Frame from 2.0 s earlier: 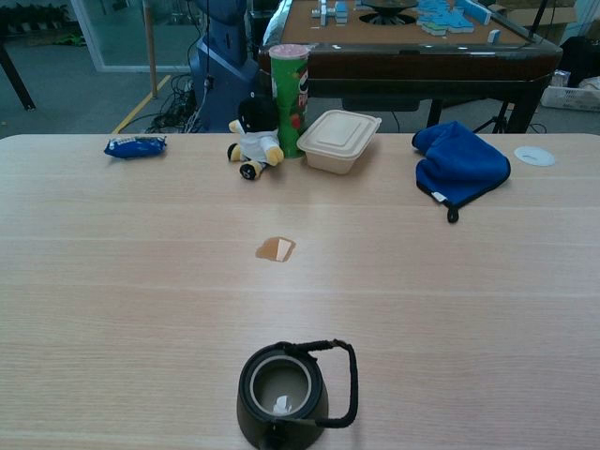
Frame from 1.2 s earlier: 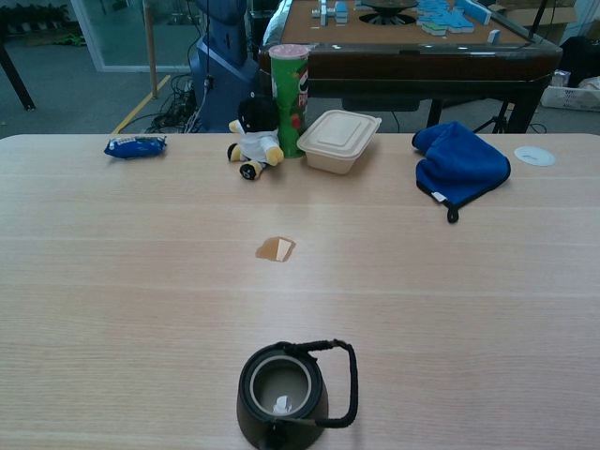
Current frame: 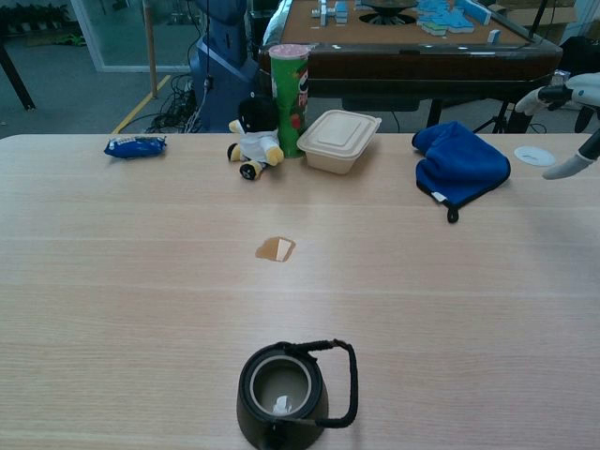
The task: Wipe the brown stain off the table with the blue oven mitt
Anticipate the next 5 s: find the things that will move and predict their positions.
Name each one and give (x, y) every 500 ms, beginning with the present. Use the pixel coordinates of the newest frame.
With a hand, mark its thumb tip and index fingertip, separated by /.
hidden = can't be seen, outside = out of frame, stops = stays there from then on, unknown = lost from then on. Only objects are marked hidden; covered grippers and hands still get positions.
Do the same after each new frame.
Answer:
blue oven mitt: (459, 166) (459, 166) (459, 166) (459, 166) (459, 166) (459, 166) (459, 169) (455, 174) (455, 176) (455, 177) (453, 190)
five-fingered robot hand: (544, 176)/(516, 110) (508, 167)/(489, 108) (482, 170)/(467, 116) (462, 179)/(447, 127) (469, 184)/(454, 134) (472, 194)/(456, 144) (474, 209)/(457, 160) (478, 215)/(450, 162) (491, 195)/(454, 135) (471, 193)/(443, 136) (460, 216)/(431, 161)

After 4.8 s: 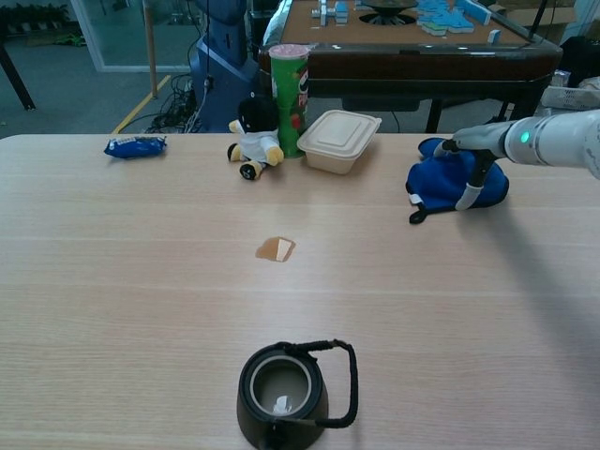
blue oven mitt: (455, 179) (449, 207) (450, 216) (452, 217) (432, 211) (359, 195) (298, 221) (278, 247) (295, 241) (287, 243) (248, 267)
five-fingered robot hand: (457, 208)/(435, 156) (464, 228)/(425, 170) (484, 220)/(439, 154) (468, 232)/(430, 172) (434, 205)/(416, 170) (359, 182)/(348, 152) (296, 208)/(282, 177) (275, 237)/(258, 208) (291, 234)/(275, 206) (280, 238)/(263, 209) (245, 262)/(224, 232)

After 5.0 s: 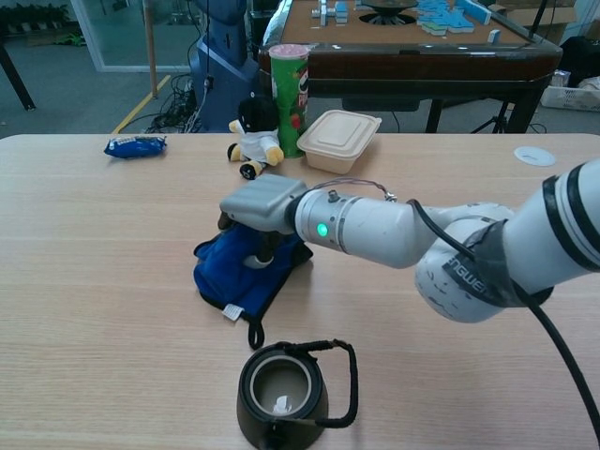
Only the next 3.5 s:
blue oven mitt: (248, 267) (304, 232) (276, 251) (303, 249) (390, 233) (423, 242) stops
five-fingered robot hand: (245, 262)/(224, 232) (300, 225)/(285, 197) (272, 247)/(254, 219) (301, 243)/(280, 214) (394, 221)/(363, 177) (463, 207)/(421, 137) (526, 169)/(490, 87) outside

